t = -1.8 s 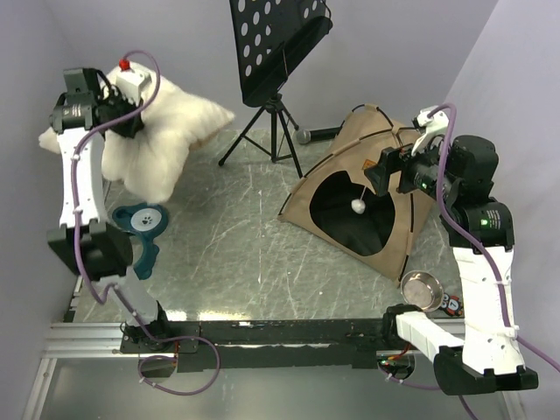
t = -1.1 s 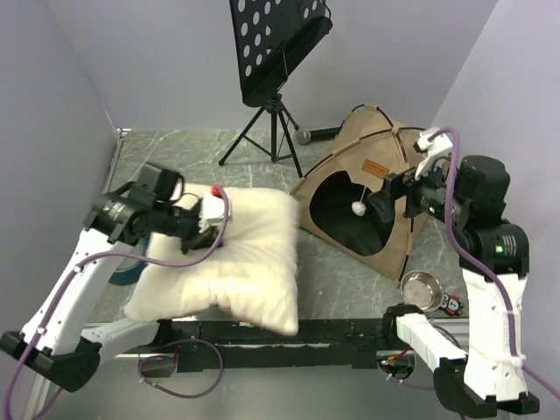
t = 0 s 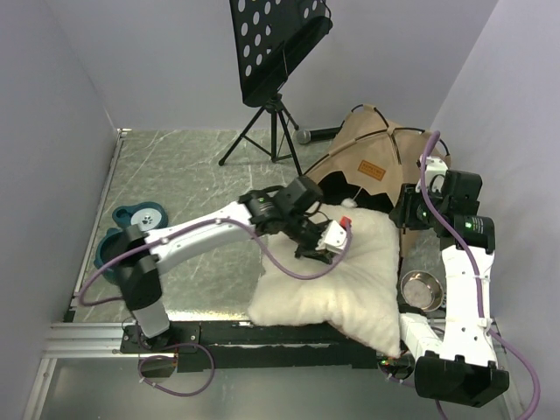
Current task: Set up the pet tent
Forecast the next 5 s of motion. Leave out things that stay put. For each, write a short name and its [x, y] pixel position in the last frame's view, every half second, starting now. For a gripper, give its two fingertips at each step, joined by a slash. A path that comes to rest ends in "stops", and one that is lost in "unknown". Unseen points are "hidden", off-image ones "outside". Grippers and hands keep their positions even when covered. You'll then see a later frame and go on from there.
white fluffy cushion: [331, 273] [327, 270] [324, 268] [328, 266] [337, 256] [332, 250] [331, 248] [336, 234] [340, 225] stops
robot's left gripper: [332, 262]/[332, 262] [326, 233]/[320, 257] [263, 217]/[284, 229] [299, 235]/[301, 236] [341, 222]/[341, 222] [311, 204]/[324, 219] [338, 231]/[350, 260] [356, 247]/[364, 254] [373, 200]/[373, 200] [327, 201]/[346, 222] [285, 224]/[305, 232]
robot's right gripper: [390, 214]/[402, 214] [395, 215]/[395, 215] [394, 215]/[394, 215] [391, 215]/[392, 215] [391, 215]/[391, 215] [390, 214]/[390, 214] stops

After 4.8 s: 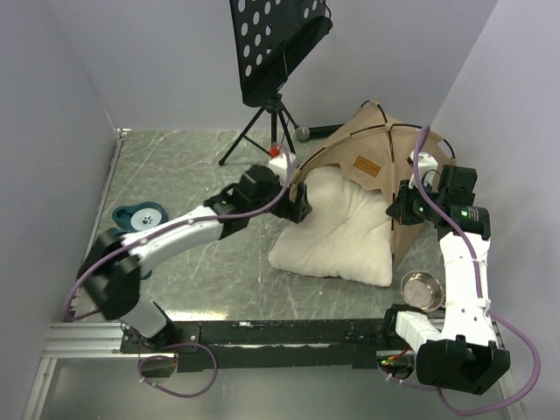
white fluffy cushion: [337, 229] [343, 221] [347, 220] [339, 228] [339, 233] [336, 235] [335, 232] [342, 220] [345, 217] stops
tan pet tent: [370, 183] [372, 183] [363, 184] [342, 189] [342, 192] [343, 192] [343, 192] [347, 190] [350, 189] stops
robot's left gripper: [288, 199]/[312, 210] [321, 207]/[321, 207] [321, 179]/[341, 194] [297, 204]/[315, 228] [349, 209]/[346, 241] [312, 202]/[319, 236] [304, 231]/[308, 258] [323, 221]/[325, 228] [337, 205]/[337, 205] [335, 200]/[342, 226] [356, 226]/[356, 247]

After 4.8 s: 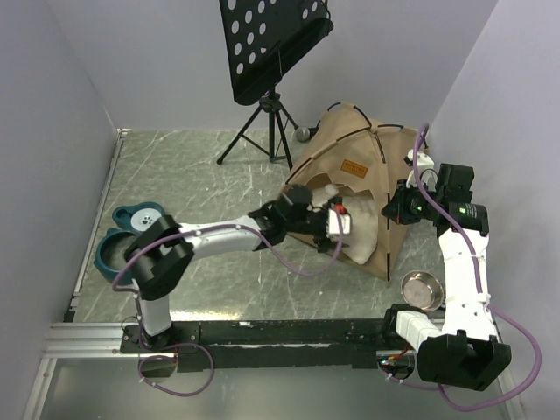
white fluffy cushion: [345, 218] [343, 212] [342, 210] [344, 212] [344, 209] [351, 204] stops
tan pet tent: [352, 188] [351, 188] [351, 188] [352, 187] [355, 184] [361, 181] stops
steel pet bowl: [422, 291] [422, 291] [422, 291] [422, 291] [422, 291] [422, 291] [422, 291] [422, 291] [422, 291] [416, 289] [393, 284]
robot's left gripper: [350, 218]/[349, 246] [371, 219]/[371, 219] [357, 229]/[362, 258] [318, 190]/[325, 222] [282, 187]/[295, 202] [286, 177]/[302, 197] [268, 181]/[285, 208] [344, 269]/[355, 295] [382, 261]/[401, 278] [395, 272]/[408, 283] [390, 274]/[390, 274]
robot's right gripper: [383, 211]/[384, 211] [382, 211]/[382, 211] [385, 210]/[385, 210] [389, 208]/[389, 208] [398, 202]/[398, 202] [395, 186]/[427, 183] [377, 211]/[407, 195] [369, 218]/[397, 200] [372, 220]/[402, 199] stops

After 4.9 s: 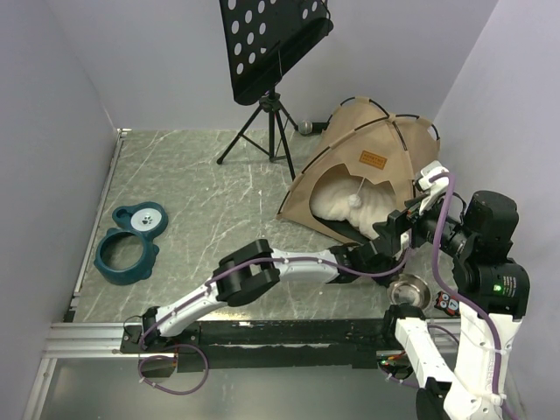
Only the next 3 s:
steel pet bowl: [409, 292] [341, 256] [238, 229] [113, 233] [110, 251] [119, 250] [121, 251]
robot's left gripper: [397, 277]/[397, 277] [377, 238]/[377, 238] [224, 199]/[224, 199] [80, 229]/[80, 229] [92, 241]/[92, 241] [89, 240]/[113, 239] [77, 212]/[112, 216]
robot's right gripper: [373, 221]/[403, 201] [371, 216]/[401, 196] [371, 210]/[402, 191] [365, 214]/[393, 194] [362, 215]/[388, 194] stops

